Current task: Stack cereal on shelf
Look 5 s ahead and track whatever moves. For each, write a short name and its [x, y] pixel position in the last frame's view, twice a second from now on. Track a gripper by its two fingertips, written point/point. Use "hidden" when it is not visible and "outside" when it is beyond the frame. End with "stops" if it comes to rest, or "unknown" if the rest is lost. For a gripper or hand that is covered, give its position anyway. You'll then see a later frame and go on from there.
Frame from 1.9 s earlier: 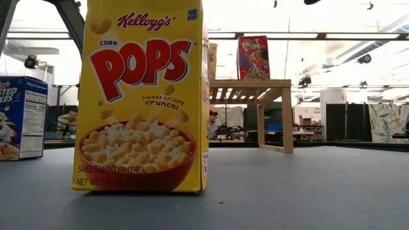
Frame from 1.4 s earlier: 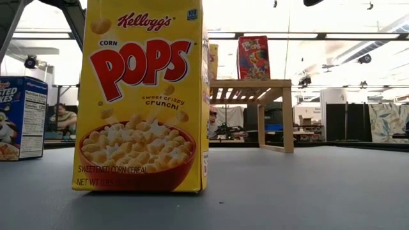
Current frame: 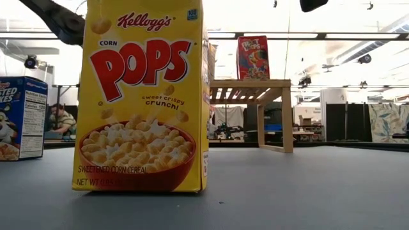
robot's left gripper: [171, 57]/[172, 49] [159, 37]/[155, 25] [155, 67]/[163, 65] [160, 82]/[170, 83] [171, 88]/[179, 89] [174, 88]/[183, 88] [177, 86]/[186, 86] [179, 85]/[188, 85] [179, 83]/[187, 82] [162, 69]/[170, 68] [140, 10]/outside

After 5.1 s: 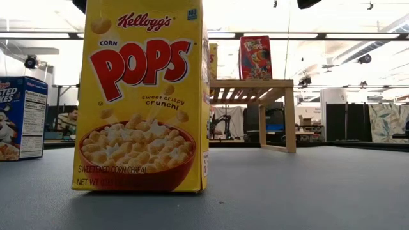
yellow Corn Pops box: [142, 89] [142, 89] [142, 89] [142, 90] [146, 81] [161, 35] [183, 16] [193, 24] [201, 41] [206, 55] [205, 56]
robot's left gripper: outside outside [136, 24]/outside [137, 72]/[97, 23] [132, 94]/[115, 81] [144, 43]/[134, 30] [173, 12]/[171, 6] [184, 24]/[183, 19] [200, 42]/[199, 39] [197, 55]/[196, 53] [196, 57]/[196, 54]

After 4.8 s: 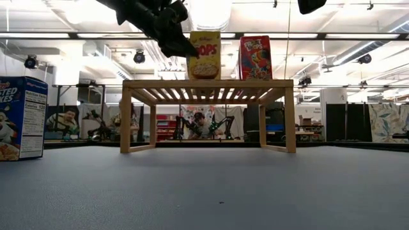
robot's left gripper: [196, 57]/[196, 54] [196, 58]/[196, 55] [193, 58]/[193, 54] [193, 56]/[194, 52] [196, 53]/[196, 48] [198, 49]/[198, 44] [197, 62]/[197, 58] [197, 63]/[197, 58] [192, 70]/[193, 65] [180, 68]/[180, 62] [142, 54]/[139, 43]

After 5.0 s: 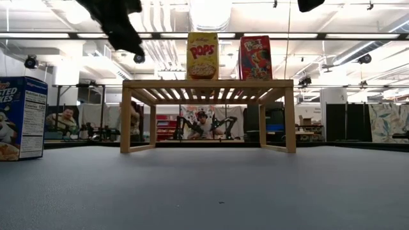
blue Frosted Flakes box: [13, 119] [13, 119] [13, 119] [13, 119] [14, 119] [15, 119] [15, 119] [15, 119] [15, 119] [19, 114] [38, 91]
robot's left gripper: [142, 54]/[139, 43] [83, 59]/[74, 43] [53, 66]/[39, 53] [27, 82]/[3, 70] [11, 98]/outside [20, 105]/outside [23, 100]/[3, 89] [24, 104]/[4, 95] [30, 100]/[11, 91] [29, 100]/[12, 93] [34, 89]/[22, 83]

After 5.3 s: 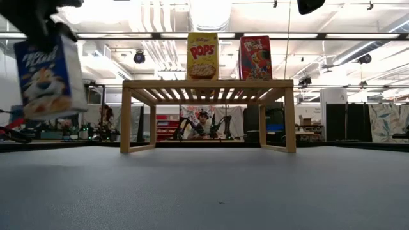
blue Frosted Flakes box: [50, 77] [91, 64] [130, 52] [162, 43] [187, 47] [196, 48] [200, 43] [201, 43] [202, 47] [203, 45] [203, 40]
robot's left gripper: [60, 60]/[50, 53] [84, 49]/[76, 42] [133, 33]/[129, 29] [156, 29]/[154, 24] [179, 30]/[178, 25] [188, 29]/[188, 24] [190, 25]/[191, 19] [190, 26]/[191, 20] [194, 32]/[195, 27] [196, 29]/[196, 22] [177, 7]/outside
robot's right gripper: outside outside outside [264, 4]/[255, 17] [249, 16]/[241, 27] [242, 25]/[238, 35] [231, 22]/[229, 31] [212, 48]/[215, 52] [214, 50]/[216, 53] [215, 50]/[216, 53] [215, 43]/[216, 48]

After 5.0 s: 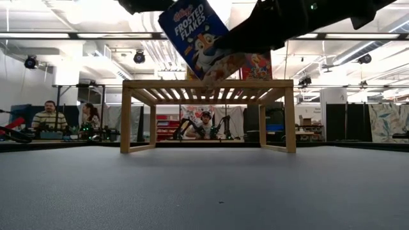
blue Frosted Flakes box: [203, 40] [208, 24] [208, 9] [208, 3] [208, 1] [207, 3] [207, 4] [203, 26] [201, 88] [204, 135] [204, 135]
robot's left gripper: [177, 7]/outside [150, 4]/outside [151, 7]/outside [165, 16]/outside [171, 16]/outside [187, 20]/[188, 1] [190, 20]/[190, 4] [193, 23]/[193, 9] [193, 27]/[194, 12] [180, 22]/[178, 6] [154, 23]/[148, 6]
robot's right gripper: [215, 43]/[216, 48] [221, 27]/[221, 33] [217, 6]/[217, 16] outside/[216, 9] outside/[215, 3] outside/[214, 7] outside/[214, 8] [209, 8]/[211, 17] outside/[214, 15] [230, 18]/[229, 32] [230, 24]/[227, 39]

